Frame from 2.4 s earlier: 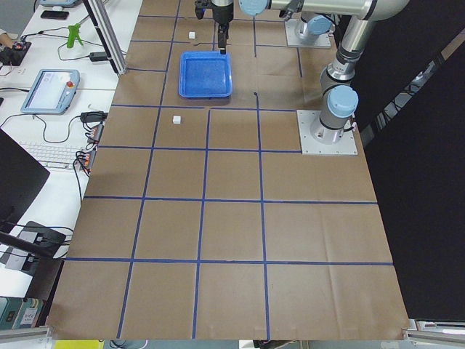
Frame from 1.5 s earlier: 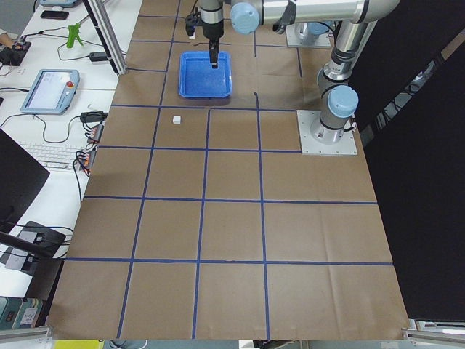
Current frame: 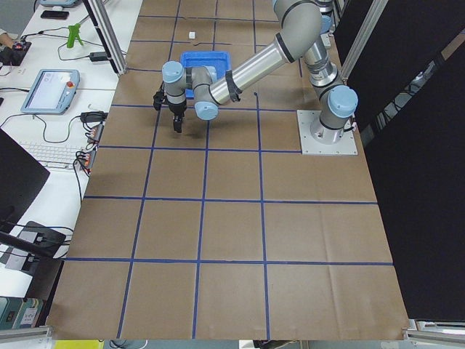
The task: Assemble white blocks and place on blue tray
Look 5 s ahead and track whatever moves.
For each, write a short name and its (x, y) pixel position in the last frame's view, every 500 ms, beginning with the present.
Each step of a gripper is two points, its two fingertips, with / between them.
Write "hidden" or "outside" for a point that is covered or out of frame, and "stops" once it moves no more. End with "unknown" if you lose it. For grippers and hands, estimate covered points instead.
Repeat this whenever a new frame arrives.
small white block: hidden hidden hidden (181, 116) (194, 94) (208, 72) (208, 73) stops
small white block: (192, 35) (192, 35) (192, 35) (192, 35) (192, 35) (192, 35) (192, 35) (192, 35) (192, 35) (191, 31) (191, 23)
robot's left gripper: (180, 132)/(182, 117) (177, 129)/(179, 114) (176, 128)/(178, 119) (176, 123)/(177, 118) (190, 89)/(194, 85) (205, 74)/(211, 73) (204, 74)/(211, 74) (204, 78)/(211, 78) (200, 74)/(216, 73) (208, 58)/(226, 53) (219, 54)/(231, 44)
robot's right gripper: outside outside outside outside outside (202, 11)/(187, 10) (200, 26)/(186, 25) (203, 35)/(189, 33) (203, 36)/(189, 35) (198, 37)/(191, 36) (194, 30)/(188, 29)

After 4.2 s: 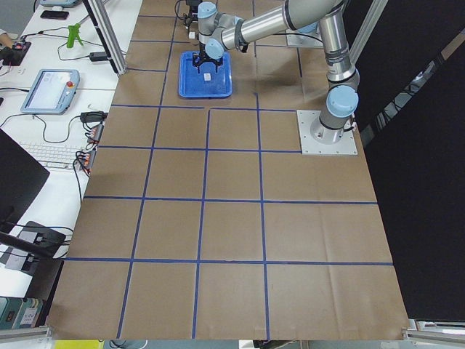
small white block: (192, 35) (191, 28) (190, 20) (200, 30) (204, 43) (204, 59) (205, 67) (206, 70) stops
robot's left gripper: (201, 67)/(218, 65) (214, 55)/(230, 48) (220, 56)/(229, 44) (222, 55)/(224, 40) stops
robot's right gripper: (201, 36)/(190, 35) (197, 36)/(191, 35) (194, 23)/(189, 22) (205, 31)/(199, 30) (209, 46)/(203, 46) (209, 63)/(203, 62) (208, 69)/(202, 68) (210, 73)/(204, 72) stops

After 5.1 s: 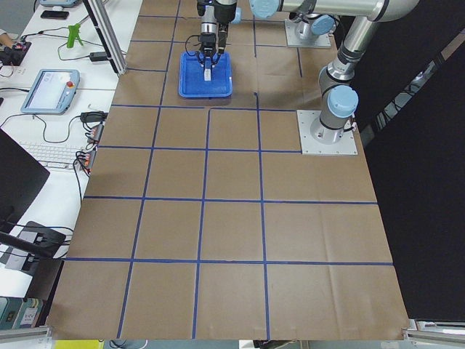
robot's right gripper: (212, 74)/(205, 73) (212, 75)/(206, 74) (212, 75)/(206, 75) (212, 75)/(206, 75) (212, 75)/(206, 75) (213, 75)/(205, 75) (213, 74)/(204, 73) (206, 62)/(191, 58) (206, 42)/(193, 37) (212, 20)/(202, 12) (215, 1)/outside

